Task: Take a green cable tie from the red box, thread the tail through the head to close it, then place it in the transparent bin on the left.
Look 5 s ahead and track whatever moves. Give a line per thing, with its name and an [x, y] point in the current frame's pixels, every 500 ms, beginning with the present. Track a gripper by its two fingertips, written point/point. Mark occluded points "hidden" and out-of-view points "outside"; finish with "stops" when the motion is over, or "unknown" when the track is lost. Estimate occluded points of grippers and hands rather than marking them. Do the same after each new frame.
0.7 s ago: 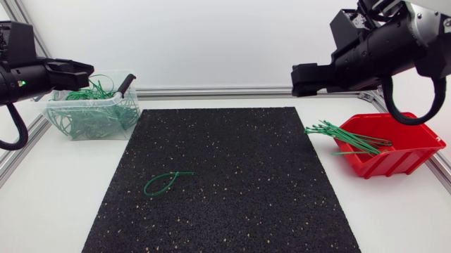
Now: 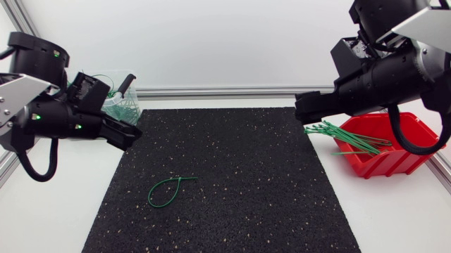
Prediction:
green looped cable tie: [168, 190] [168, 190] [168, 190] [168, 190] [170, 190] [161, 185] [111, 82] [89, 66] [82, 63] [90, 86] [92, 86]
robot's left gripper: [121, 126]/[143, 136] [137, 181]/[158, 196] [138, 185]/[157, 199] [148, 190]/[157, 197] [153, 191]/[155, 193] [144, 184]/[144, 184] [94, 90]/[95, 90] [76, 72]/[76, 72] [70, 69]/[70, 69] [59, 79]/[84, 79] [40, 79]/[75, 77]
robot's right gripper: [292, 118]/[329, 111] [301, 124]/[340, 116] [308, 131]/[347, 123] [316, 130]/[357, 123] [323, 133]/[364, 125] [329, 135]/[372, 127] [353, 118]/[400, 112] [396, 114]/[449, 109] [419, 133]/outside [423, 146]/outside [421, 138]/outside

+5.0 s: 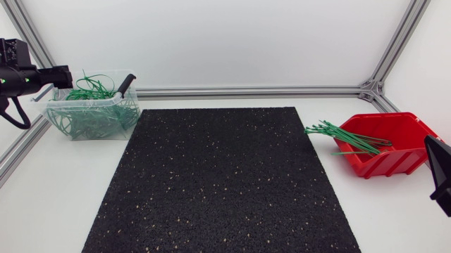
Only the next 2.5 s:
robot's left gripper: [40, 79]/[75, 77] [43, 90]/[81, 88] [38, 102]/[78, 99] [41, 125]/[81, 122] [48, 148]/[88, 146] [52, 158]/[91, 158]
robot's right gripper: [421, 138]/outside [384, 139]/[436, 135] [357, 148]/[400, 146] [352, 153]/[392, 152] stops

